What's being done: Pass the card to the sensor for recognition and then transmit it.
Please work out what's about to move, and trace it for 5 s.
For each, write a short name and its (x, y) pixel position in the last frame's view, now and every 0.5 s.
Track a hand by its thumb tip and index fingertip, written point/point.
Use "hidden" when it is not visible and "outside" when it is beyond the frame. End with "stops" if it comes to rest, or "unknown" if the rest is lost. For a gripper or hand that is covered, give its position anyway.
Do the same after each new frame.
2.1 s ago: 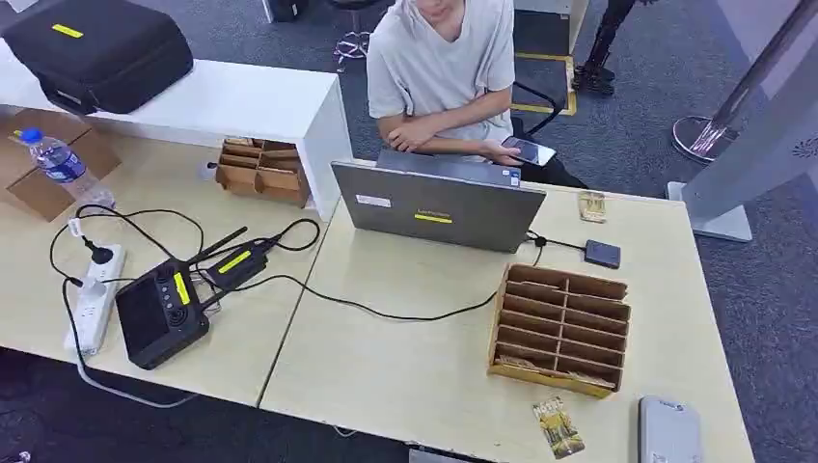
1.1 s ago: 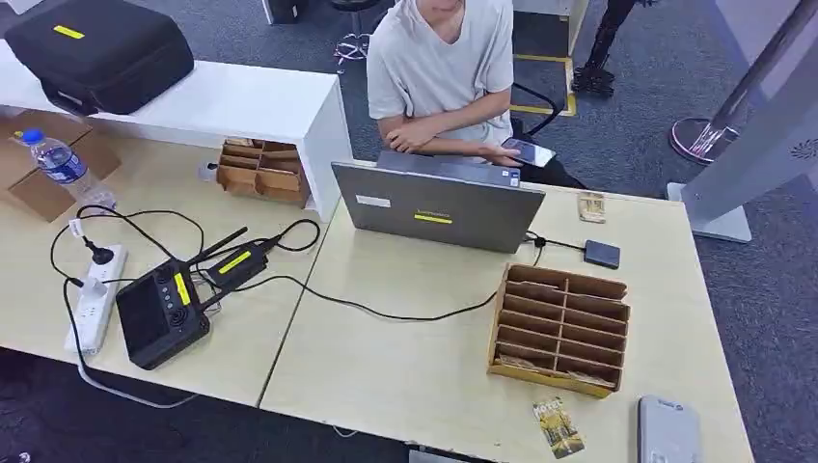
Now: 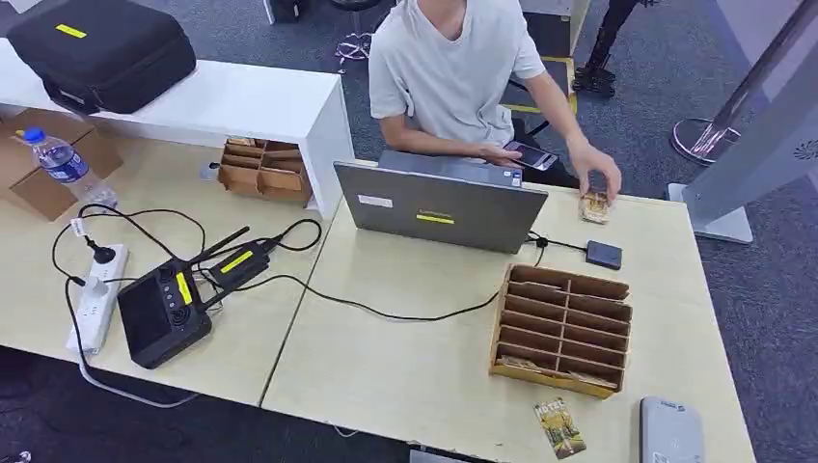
yellow printed card: (593, 206) (607, 183) (647, 175) (658, 189) (670, 202) (660, 207) (635, 198) (635, 196) (635, 197) (665, 275) (695, 353)
five-fingered robot hand: outside outside (782, 233)/(816, 166) (740, 230)/(763, 152) (697, 227)/(709, 139) (656, 221)/(662, 141) (633, 207)/(639, 183) (633, 202)/(635, 187) (633, 201)/(639, 184) (663, 285)/(668, 271) (694, 368)/(698, 357)
human hand on the right: (584, 193)/(610, 202) (594, 178)/(620, 185) (629, 176)/(666, 178) (645, 185)/(678, 187) (661, 193)/(690, 196) (645, 190)/(672, 197) (616, 189)/(645, 193) (606, 187)/(631, 191) (601, 173)/(613, 179) (586, 178)/(603, 185) (571, 184)/(592, 191)

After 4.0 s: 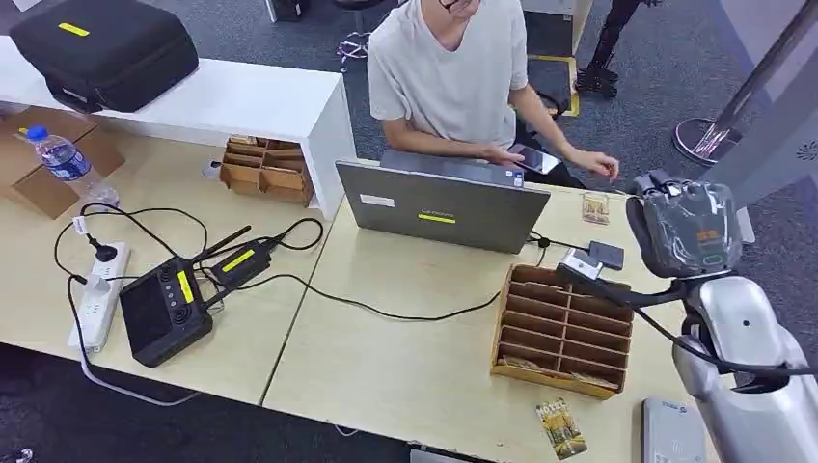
yellow printed card: (635, 197) (665, 275) (695, 353) hidden hidden hidden hidden hidden hidden hidden hidden
five-fingered robot hand: (633, 201)/(639, 184) (663, 285)/(668, 271) (694, 368)/(698, 357) (693, 391)/(696, 378) (692, 413)/(694, 400) (693, 434)/(695, 420) (702, 450)/(705, 436) (696, 460)/(699, 447) outside outside outside
human hand on the right: (601, 173)/(613, 179) (586, 178)/(603, 185) (571, 184)/(592, 191) (566, 184)/(589, 187) (561, 184)/(586, 183) (557, 184)/(584, 180) (557, 184)/(584, 179) (557, 184)/(586, 182) (559, 184)/(585, 182) stops

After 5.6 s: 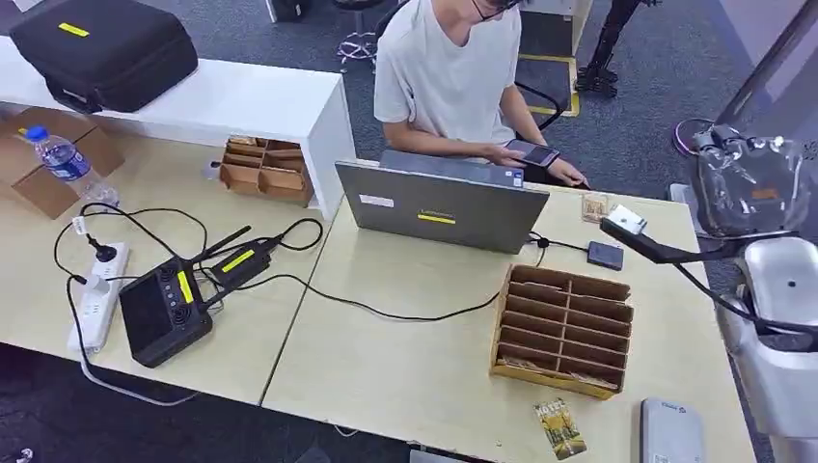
five-fingered robot hand: (700, 156)/(703, 136) (630, 128)/(630, 109) (581, 133)/(583, 115) (558, 141)/(560, 124) (558, 142)/(559, 124) (563, 136)/(564, 118) (567, 129)/(569, 111) (582, 155)/(577, 105) (597, 182)/(585, 98) (640, 245)/(645, 160) (683, 340)/(702, 260)
human hand on the right: (569, 184)/(587, 183) (565, 183)/(585, 182) (564, 181)/(581, 182) (558, 178)/(576, 182) (557, 171)/(576, 174) (560, 159)/(577, 156) (562, 146)/(579, 138) (576, 165)/(593, 164) (589, 184)/(607, 191) (598, 180)/(617, 182) (577, 167)/(597, 167)

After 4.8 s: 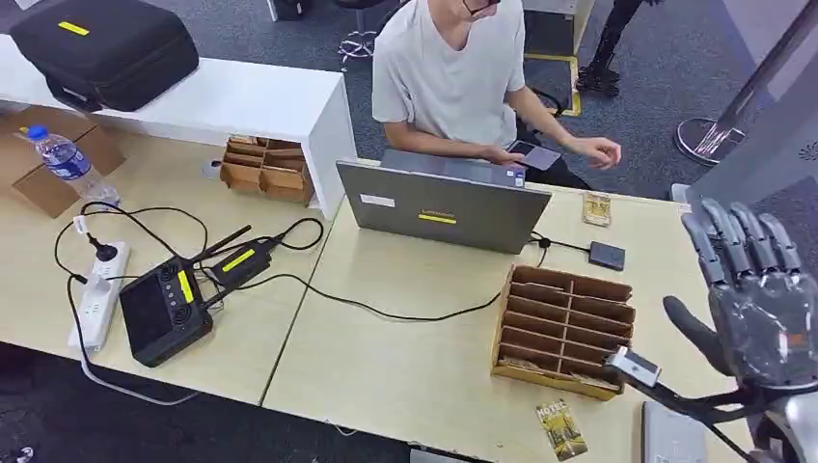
black smartphone: (533, 155) (533, 150) (533, 150) (530, 151) (522, 149) (513, 146) (510, 148) (511, 155) (521, 163) stops
five-fingered robot hand: (668, 301)/(688, 216) (706, 400)/(724, 327) (691, 450)/(687, 361) (636, 461)/(625, 373) (589, 461)/(582, 374) (572, 459)/(570, 374) (556, 439)/(552, 359) (559, 423)/(556, 346) (602, 416)/(609, 340) (624, 423)/(636, 347) (612, 419)/(625, 344)
human hand on the left: (524, 156)/(525, 168) (522, 150)/(524, 162) (520, 150)/(526, 162) (518, 151)/(524, 163) (511, 150)/(514, 161) (502, 147)/(505, 158) (498, 147)/(501, 159) (499, 153)/(502, 164) (510, 161)/(512, 170) stops
human hand on the right: (603, 161)/(616, 162) (539, 176)/(568, 173) (554, 183)/(587, 187) (547, 181)/(580, 183) (538, 180)/(572, 184) (531, 178)/(564, 181) (532, 179)/(566, 185) (536, 180)/(569, 185) (543, 180)/(573, 181) stops

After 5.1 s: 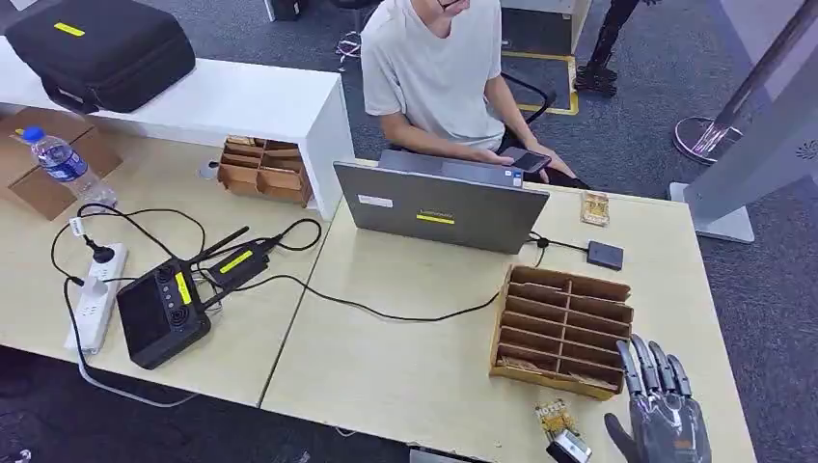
five-fingered robot hand: (608, 417)/(621, 343) (595, 404)/(606, 331) (593, 384)/(592, 361) (594, 377)/(593, 368) (596, 373)/(597, 366) (597, 370)/(602, 363) (599, 371)/(601, 366) (597, 363)/(601, 358) (576, 395)/(603, 325) (575, 404)/(598, 332) (577, 409)/(599, 336)

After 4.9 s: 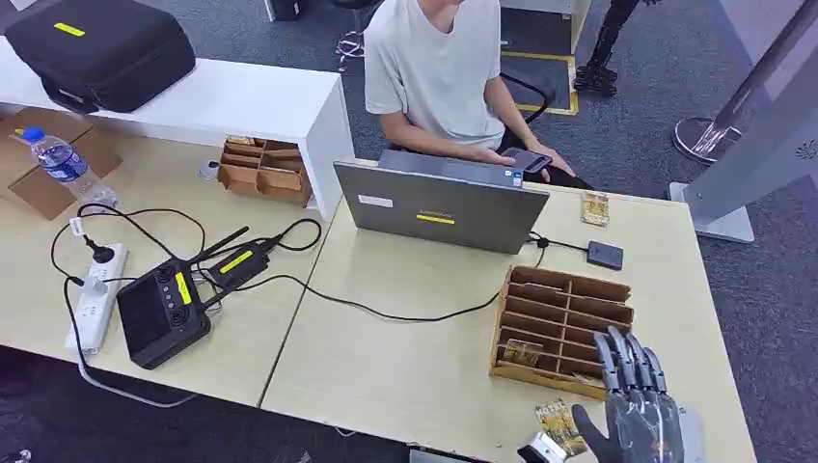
wooden slotted card organizer: (561, 330) (561, 330) (561, 330) (562, 331) (564, 335) (566, 340) (569, 345) stops
five-fingered robot hand: (576, 408)/(598, 335) (580, 412)/(600, 339) (585, 415)/(603, 341) (591, 414)/(607, 344) (603, 397)/(614, 352) (614, 380)/(621, 360) (618, 375)/(624, 365) (617, 376)/(624, 366) (617, 375)/(628, 365) (629, 368)/(634, 357) (619, 372)/(648, 329)

